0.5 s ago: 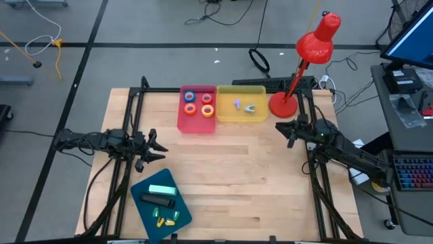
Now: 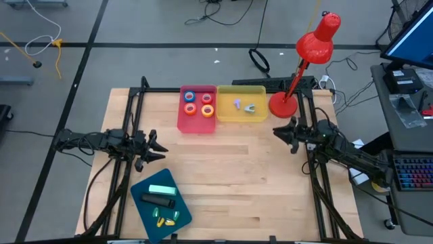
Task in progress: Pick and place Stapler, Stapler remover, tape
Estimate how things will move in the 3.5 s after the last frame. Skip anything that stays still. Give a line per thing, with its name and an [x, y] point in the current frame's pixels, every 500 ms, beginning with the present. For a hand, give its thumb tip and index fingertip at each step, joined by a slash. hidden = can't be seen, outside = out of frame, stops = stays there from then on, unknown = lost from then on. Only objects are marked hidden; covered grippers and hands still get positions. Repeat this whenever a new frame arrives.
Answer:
human hand: outside outside outside outside outside outside [419, 225]/[411, 214] [428, 212]/[403, 207]

